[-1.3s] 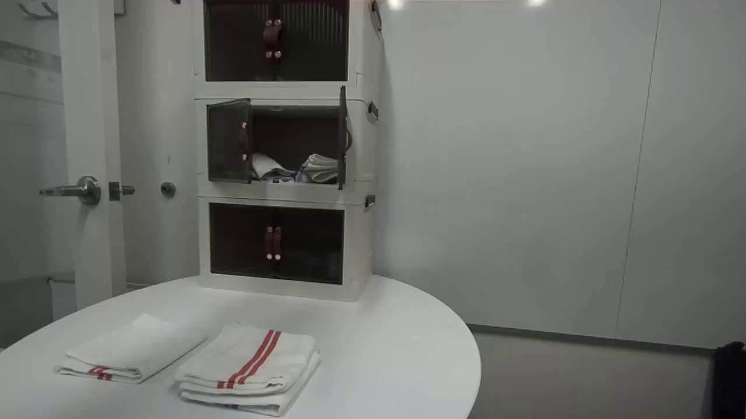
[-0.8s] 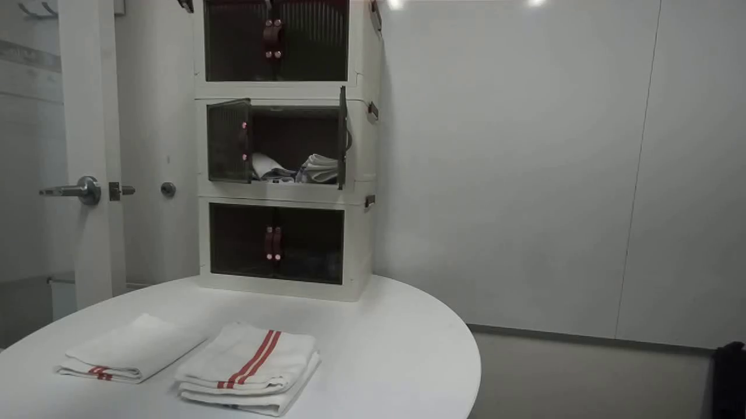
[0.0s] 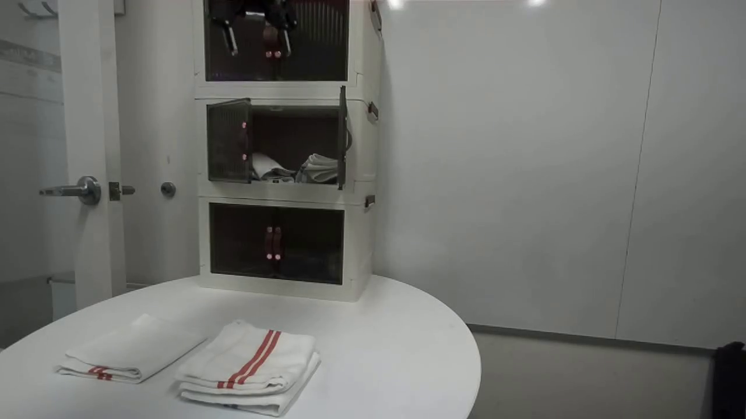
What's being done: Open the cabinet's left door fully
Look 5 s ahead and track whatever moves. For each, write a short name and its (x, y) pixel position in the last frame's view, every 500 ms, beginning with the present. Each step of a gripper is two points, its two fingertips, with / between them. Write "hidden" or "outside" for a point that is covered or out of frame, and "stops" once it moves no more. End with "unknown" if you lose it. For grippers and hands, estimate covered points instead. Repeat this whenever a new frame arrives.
dark translucent ribbed cabinet door: (228, 141) (228, 141) (228, 141) (228, 141) (228, 141) (227, 141) (227, 140) (226, 140) (210, 138) (184, 137) (174, 137)
gripper: (288, 57)/(241, 57) (288, 96)/(252, 99) (272, 98)/(240, 100) (257, 102)/(226, 103) (248, 108)/(217, 109) (235, 80)/(196, 80) (236, 76)/(196, 78) (253, 101)/(219, 105) (226, 107)/(187, 107) (191, 103)/(145, 100) (189, 94)/(141, 89)

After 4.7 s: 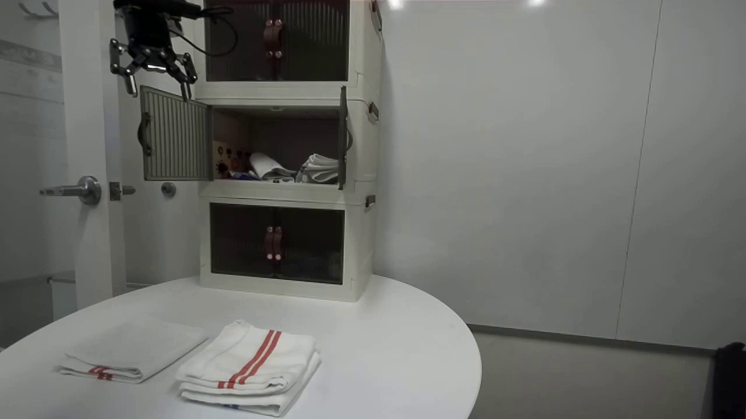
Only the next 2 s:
gripper: (188, 101)/(141, 98) (201, 85)/(153, 80) (260, 60)/(208, 51) (260, 43)/(199, 23) (285, 28)/(205, 19)

